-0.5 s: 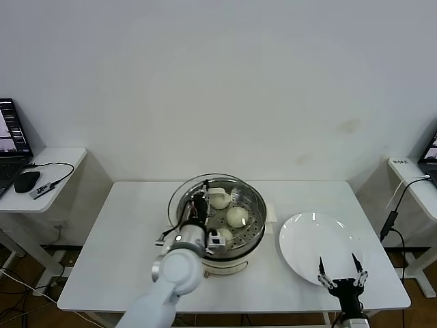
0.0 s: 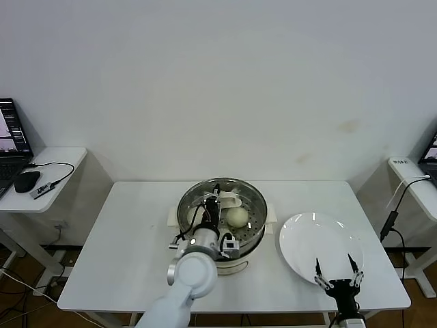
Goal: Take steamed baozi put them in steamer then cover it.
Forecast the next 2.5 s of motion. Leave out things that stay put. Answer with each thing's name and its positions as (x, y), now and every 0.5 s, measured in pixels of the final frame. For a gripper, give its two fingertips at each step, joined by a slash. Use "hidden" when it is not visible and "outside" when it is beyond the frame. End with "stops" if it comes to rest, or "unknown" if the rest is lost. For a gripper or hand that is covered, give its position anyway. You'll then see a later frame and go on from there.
robot's left gripper: (219, 183)/(220, 185) (222, 186)/(222, 188) (221, 185)/(221, 187) (220, 182)/(221, 192) (210, 185)/(216, 206) (162, 202)/(189, 221)
robot's right gripper: (348, 253)/(318, 257) (347, 254)/(318, 258) (346, 255)/(317, 258) (345, 256)/(316, 259) (343, 257)/(314, 261) (339, 258)/(311, 263)

